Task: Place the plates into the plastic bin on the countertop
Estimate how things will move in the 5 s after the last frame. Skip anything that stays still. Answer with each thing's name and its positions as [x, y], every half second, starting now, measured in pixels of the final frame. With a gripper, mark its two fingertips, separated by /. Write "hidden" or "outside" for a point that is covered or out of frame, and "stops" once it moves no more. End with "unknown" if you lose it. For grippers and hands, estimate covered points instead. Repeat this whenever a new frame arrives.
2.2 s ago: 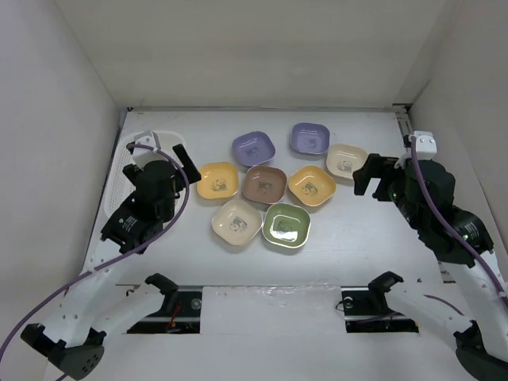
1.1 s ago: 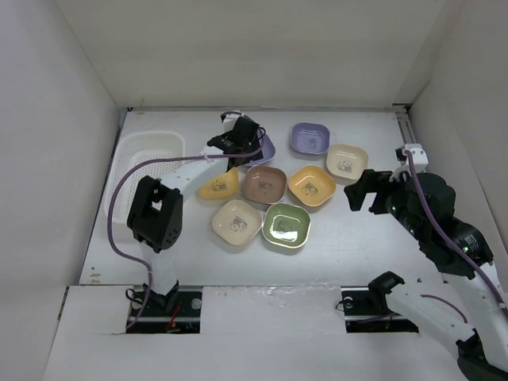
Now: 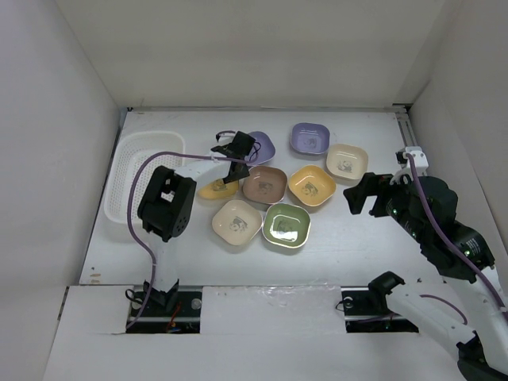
yellow plate: [217, 180] [217, 183] [214, 155] [188, 127] [169, 150] [154, 167] [156, 162] stops
beige plate: [237, 222] [237, 222] [237, 222] [237, 222] [237, 222] [237, 222] [237, 222] [237, 222] [237, 222] [237, 222] [234, 194]
robot's left gripper: [232, 179]/[239, 176] [232, 177]/[234, 176] [240, 134]/[241, 134] [177, 112]/[178, 111] [152, 140]/[152, 140] [159, 147]/[161, 145] [151, 143]/[170, 123] [217, 151]/[245, 141] [215, 197]/[242, 189] [211, 224]/[221, 221] [213, 228]/[214, 228]

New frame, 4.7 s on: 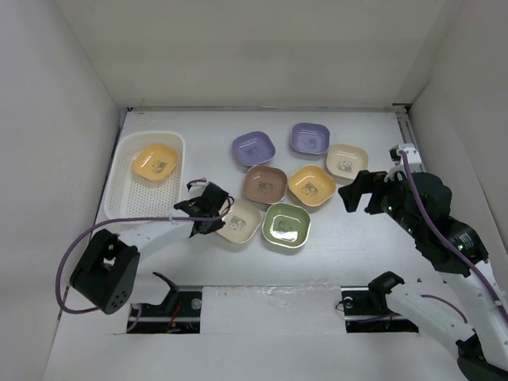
beige plate: [237, 221] [233, 179] [193, 132] [159, 149] [149, 143] [152, 159] stops
brown plate: [264, 185] [264, 185] [264, 185] [264, 185] [264, 185] [264, 185] [264, 185] [264, 185] [263, 185] [252, 178] [202, 153]
robot's left gripper: [213, 225]/[216, 224] [211, 217]/[212, 216] [177, 146]/[178, 145] [144, 164]/[145, 163] [140, 167]/[140, 166] [143, 176]/[144, 165] [142, 167]/[147, 138] [229, 165]/[254, 156] [237, 191]/[247, 188] [233, 188]/[234, 188] [204, 155]/[205, 154]
robot's right gripper: [340, 188]/[369, 184] [338, 188]/[367, 184] [324, 182]/[352, 177] [314, 186]/[339, 179] [312, 188]/[336, 181] [312, 188]/[336, 181] [312, 188]/[336, 181] [323, 184]/[349, 179] stops

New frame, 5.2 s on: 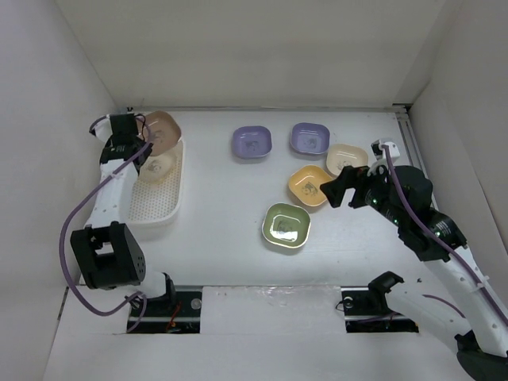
brown plate: [159, 133] [155, 149] [154, 159] [152, 161] [152, 161] [152, 161] [152, 161] [152, 161] [152, 161] hidden hidden
green plate: [286, 225] [286, 225] [286, 225] [285, 225] [283, 225] [281, 224] [254, 206] [185, 145] [161, 150] [153, 158] [152, 160]
robot's left gripper: [144, 153]/[145, 152] [147, 168]/[147, 167] [147, 178]/[149, 171] [153, 169]/[167, 143] [246, 205]/[273, 200] [253, 221]/[262, 220] [231, 208]/[232, 208] [166, 157]/[166, 156] [139, 162]/[140, 161] [129, 182]/[142, 160] [213, 150]/[239, 136]
robot's right gripper: [322, 185]/[347, 179] [319, 186]/[344, 180] [319, 186]/[345, 180] [319, 185]/[345, 180] [329, 173]/[357, 174] [328, 175]/[356, 175] [325, 176]/[352, 175] [308, 186]/[332, 184] [304, 184]/[327, 182] [304, 184]/[328, 181] [318, 175]/[343, 176]

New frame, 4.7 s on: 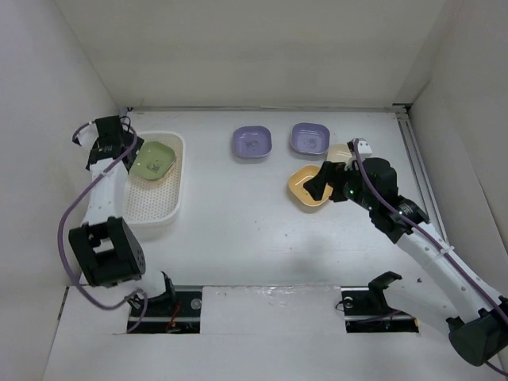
yellow plate: [311, 186] [311, 186] [312, 186] [301, 185] [266, 162] [156, 143] [154, 148] [153, 159] stops
robot's left gripper: [122, 172]/[136, 146] [249, 174]/[275, 167] [272, 175]/[295, 170] [282, 183]/[283, 183] [239, 166]/[240, 165] [138, 161]/[139, 160] [144, 169]/[144, 168] [142, 176]/[144, 167] [165, 150]/[178, 124] [230, 142]/[251, 130] [234, 151]/[238, 149]
robot's right gripper: [304, 184]/[328, 181] [336, 167]/[363, 172] [337, 169]/[364, 174] [336, 171]/[362, 175] [331, 170]/[356, 173] [326, 171]/[350, 174] stops

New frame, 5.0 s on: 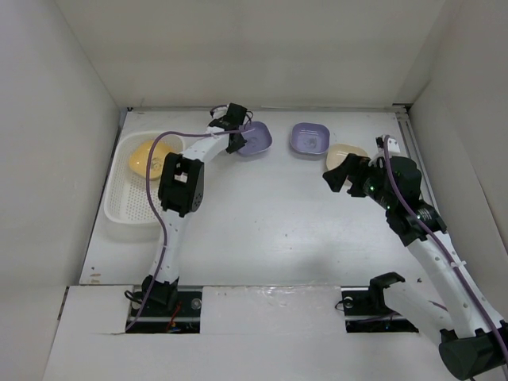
purple plate: [252, 138] [224, 117] [148, 132] [151, 157] stops
purple plate: [310, 138] [310, 138] [310, 138] [310, 138] [310, 138] [310, 138] [310, 138] [310, 138] [310, 138] [292, 145] [179, 108]
robot's left gripper: [235, 150]/[237, 149] [228, 145]/[229, 145] [136, 151]/[137, 150] [144, 177]/[144, 177] [134, 184]/[142, 166] [139, 164]/[153, 138] [263, 132]/[287, 122] [273, 143]/[294, 134] [287, 144]/[292, 142] [274, 150]/[275, 150] [163, 125]/[164, 124]
robot's right gripper: [324, 174]/[348, 176] [324, 174]/[348, 176] [319, 174]/[342, 176] [317, 176]/[339, 177] [317, 176]/[339, 177] [318, 176]/[340, 177] [337, 170]/[361, 174] [339, 180]/[364, 185] [339, 182]/[364, 187] [339, 183]/[364, 187] [329, 182]/[351, 184]

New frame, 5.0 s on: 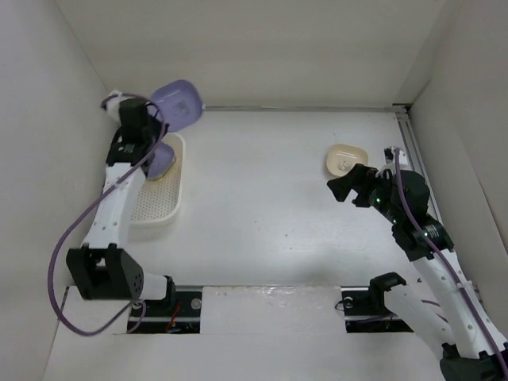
purple plate: [175, 106] [156, 140] [150, 156] stops
beige plate: [347, 161] [347, 161] [347, 161] [347, 161] [347, 161] [343, 162] [310, 169] [264, 194] [240, 200] [241, 191] [242, 184]
robot's left gripper: [163, 125]/[164, 124] [147, 175]/[147, 174] [143, 178]/[144, 176] [134, 178]/[142, 152] [164, 169]/[181, 146] [167, 175]/[185, 153] [169, 175]/[187, 153] [194, 165]/[215, 149] [216, 179]/[237, 169] [222, 178]/[224, 177] [224, 177]/[225, 177]
robot's right gripper: [328, 182]/[351, 184] [319, 176]/[341, 178] [318, 175]/[340, 178] [338, 164]/[361, 175] [329, 155]/[351, 164] [312, 164]/[329, 167] [295, 163]/[296, 163] [251, 211]/[252, 211] [239, 220]/[239, 219] [238, 210]/[238, 209] [243, 209]/[246, 200]

